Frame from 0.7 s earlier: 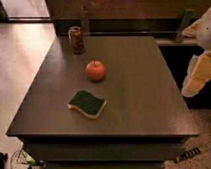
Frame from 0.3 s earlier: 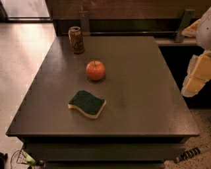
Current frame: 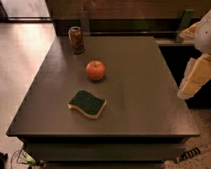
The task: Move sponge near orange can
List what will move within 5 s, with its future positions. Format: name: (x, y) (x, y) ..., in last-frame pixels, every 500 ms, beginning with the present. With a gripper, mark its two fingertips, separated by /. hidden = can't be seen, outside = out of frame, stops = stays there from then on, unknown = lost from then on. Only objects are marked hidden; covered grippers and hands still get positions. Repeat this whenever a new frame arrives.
robot gripper: (180, 35)/(180, 96) (164, 52)/(161, 110) (151, 60)/(145, 117) (139, 65)/(130, 119) (129, 72)/(119, 125) (119, 80)/(107, 131) (112, 84)/(96, 131) (107, 85)/(90, 131) (99, 90)/(86, 123) (91, 94)/(83, 115) (91, 94)/(82, 114)

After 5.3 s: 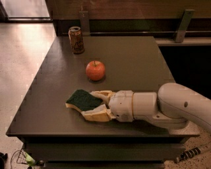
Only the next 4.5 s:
green and yellow sponge: (84, 102) (91, 86) (100, 68) (105, 51) (103, 43) (101, 34) (99, 36) (97, 44) (97, 47) (96, 47)
robot gripper: (91, 93)/(82, 113) (98, 78)/(90, 97) (107, 59)/(99, 78) (112, 44)/(105, 61) (110, 36)/(102, 51) (108, 28)/(99, 40) (107, 31)/(97, 42) (105, 40)/(96, 50) (105, 43)/(95, 52) (104, 43)/(94, 52)

